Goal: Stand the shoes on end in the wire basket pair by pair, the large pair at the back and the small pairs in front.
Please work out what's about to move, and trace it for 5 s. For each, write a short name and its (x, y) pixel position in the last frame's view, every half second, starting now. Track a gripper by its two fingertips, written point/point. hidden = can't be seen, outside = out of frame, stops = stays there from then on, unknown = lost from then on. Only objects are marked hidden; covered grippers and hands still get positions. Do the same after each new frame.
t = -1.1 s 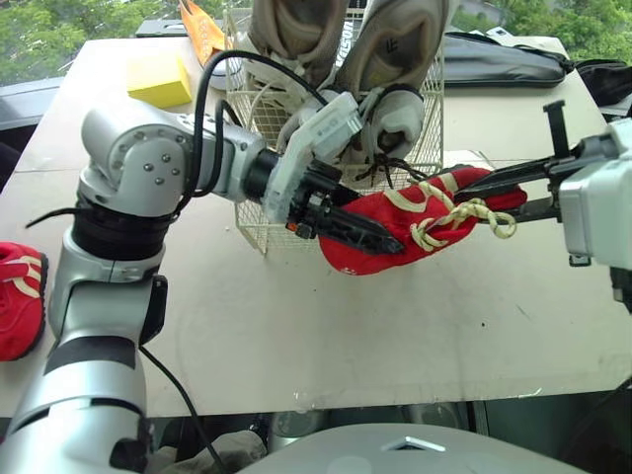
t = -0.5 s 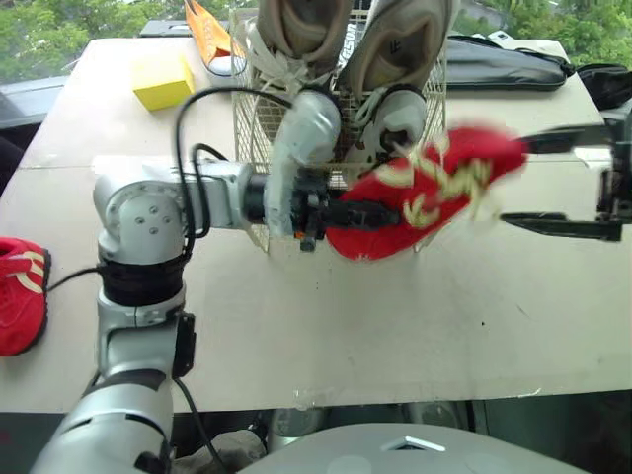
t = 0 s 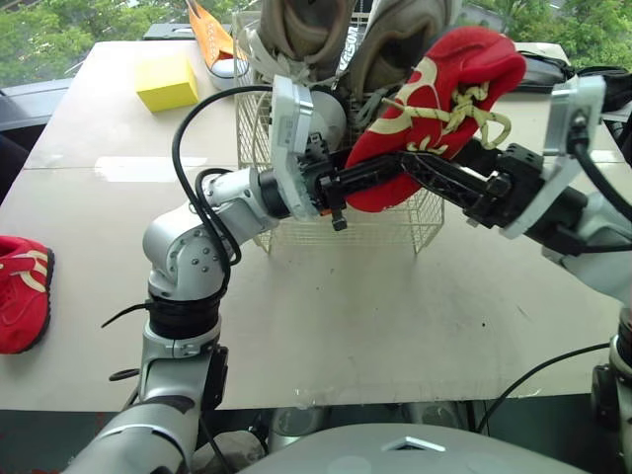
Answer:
red small shoe with cream laces: (434, 118) (425, 118) (423, 144) (397, 178) (386, 192) stops
red small shoe with cream laces: (15, 298) (15, 298) (15, 298) (15, 298) (15, 298) (15, 298) (23, 298) (38, 298) (48, 297) (76, 251) (163, 183)
left gripper: (393, 148)/(406, 161) (369, 148)/(395, 184) (289, 226)/(305, 269) (273, 232)/(293, 273) (148, 241)/(177, 256) outside outside (36, 296)/(48, 304) (43, 296)/(55, 304) (71, 257)/(84, 261) (154, 192)/(170, 198)
right gripper: (423, 133)/(400, 157) (427, 130)/(407, 148) (438, 150)/(424, 173) (417, 171)/(393, 218) (437, 163)/(416, 234) (411, 173)/(421, 266) (385, 189)/(409, 293) (389, 194)/(410, 302) (389, 183)/(403, 288) (396, 166)/(400, 265) (383, 136)/(375, 219)

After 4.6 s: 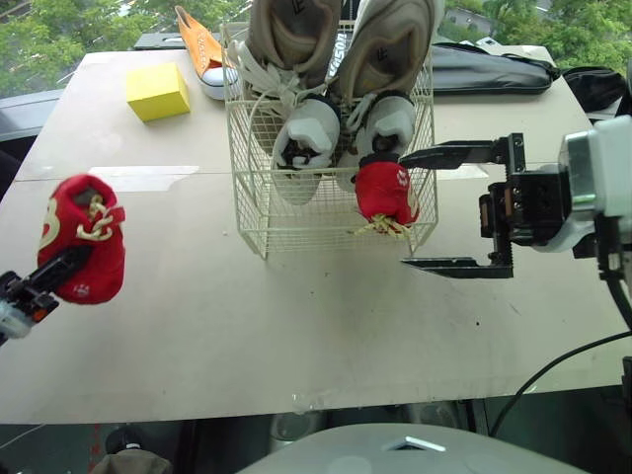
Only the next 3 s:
red small shoe with cream laces: (83, 240) (184, 169) (284, 98) (304, 144) (306, 154) (298, 180) (301, 187)
left gripper: (78, 247)/(91, 250) (173, 179)/(190, 185) (267, 110)/(288, 120) (282, 166)/(301, 181) (276, 159)/(293, 188) (262, 177)/(297, 217) (263, 185)/(294, 233)
right gripper: (398, 162)/(400, 261) (380, 129)/(369, 208) (361, 96)/(337, 156) (405, 129)/(387, 218) (445, 140)/(417, 226) (464, 159)/(433, 237) (457, 181)/(430, 253)

